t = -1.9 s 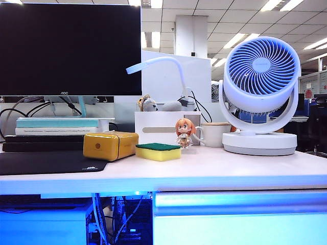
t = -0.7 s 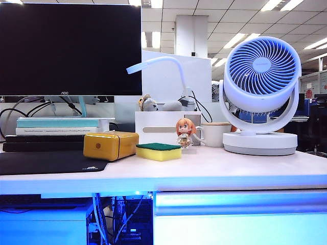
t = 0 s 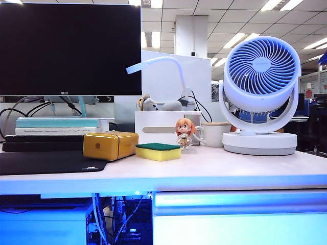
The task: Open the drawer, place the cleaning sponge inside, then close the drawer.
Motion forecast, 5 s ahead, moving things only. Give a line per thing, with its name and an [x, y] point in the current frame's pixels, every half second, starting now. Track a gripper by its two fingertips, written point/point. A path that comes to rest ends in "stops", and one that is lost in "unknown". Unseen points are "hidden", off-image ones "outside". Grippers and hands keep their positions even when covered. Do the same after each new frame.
robot's right gripper: [323, 58]/[325, 60] [298, 123]/[299, 125] [301, 132]/outside outside outside outside outside outside outside outside outside

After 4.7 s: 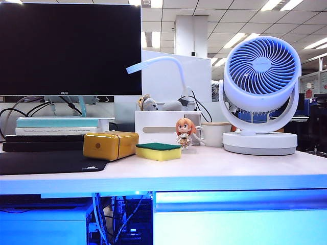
robot's right gripper: outside outside outside outside outside outside [326, 155]/outside outside outside outside outside

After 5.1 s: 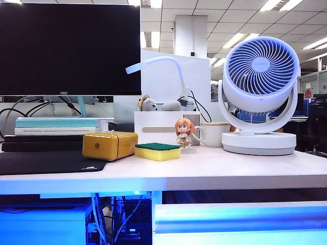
robot's right gripper: outside outside outside outside [281, 38]/[282, 39] [286, 128]/[288, 129] [310, 189]/[313, 189] [314, 202]/[317, 202] [301, 184]/[303, 185] [191, 81]/[218, 91] [161, 121]/[186, 125]

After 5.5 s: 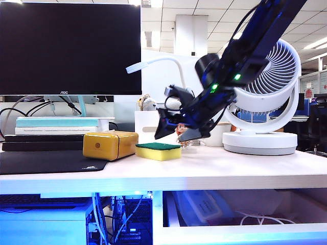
yellow and green sponge: [158, 152] [158, 152] [157, 150] [155, 147] [152, 145] [158, 128] [186, 103] [225, 99] [253, 111] [268, 137] [266, 178]
robot's right gripper: [155, 138]/[180, 140] [151, 142]/[176, 146] [146, 153]/[171, 155] [146, 152]/[172, 155] [155, 147]/[158, 147] [160, 130]/[163, 130] [191, 99]/[193, 100] [236, 97]/[239, 97] [261, 102]/[263, 102] [278, 128]/[281, 129] [266, 178]/[268, 178]

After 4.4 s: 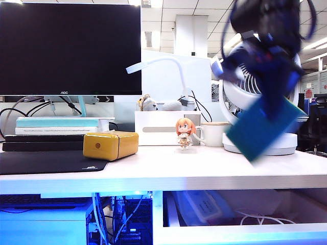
yellow and green sponge: [266, 125] [269, 174] [254, 194] [256, 210] hidden hidden hidden hidden hidden hidden hidden
robot's right gripper: [272, 119]/[274, 120] [272, 173]/[274, 173] [261, 190]/[263, 190] [261, 202]/[263, 201] [262, 214]/[279, 206] [267, 205]/[277, 201] [267, 180]/[268, 180] [261, 182]/[262, 182] [283, 214]/[283, 214] [298, 233]/[298, 233] outside

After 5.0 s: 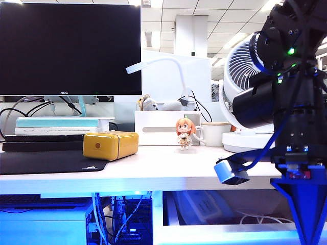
white drawer: [241, 224] [241, 222] [241, 219] stops
robot's right gripper: outside [279, 240]/[279, 239] [254, 213]/[255, 211] [248, 204]/[248, 203] [242, 203]/[243, 202] [236, 202]/[237, 201] [236, 210]/[237, 209] [235, 207]/[236, 206] [234, 166]/[235, 166] [235, 56]/[237, 56] outside

